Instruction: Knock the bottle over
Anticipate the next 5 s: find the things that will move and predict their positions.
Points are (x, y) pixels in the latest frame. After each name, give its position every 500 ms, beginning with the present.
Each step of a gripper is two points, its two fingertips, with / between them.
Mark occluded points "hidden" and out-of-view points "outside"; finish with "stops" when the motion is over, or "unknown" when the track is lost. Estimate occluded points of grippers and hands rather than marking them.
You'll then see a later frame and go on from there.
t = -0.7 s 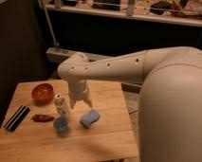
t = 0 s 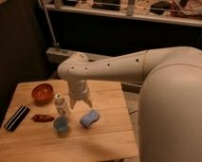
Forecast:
robot's right gripper: (72, 106)/(91, 104) (72, 106)/(91, 104) (72, 106)/(91, 104) (72, 106)/(91, 104) (72, 106)/(91, 104) (71, 106)/(91, 104) (64, 108)/(83, 103) (54, 112)/(73, 104) (47, 116)/(66, 105) (37, 120)/(55, 106) (29, 120)/(46, 106)

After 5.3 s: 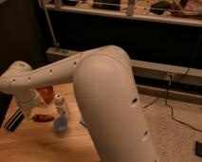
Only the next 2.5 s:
small white bottle: (62, 106) (67, 104) (72, 102) (76, 101) (79, 99) (82, 98)
robot's right gripper: (27, 119)/(44, 106) (28, 114)/(46, 101) (50, 94)/(68, 89) (59, 84)/(78, 82) stops

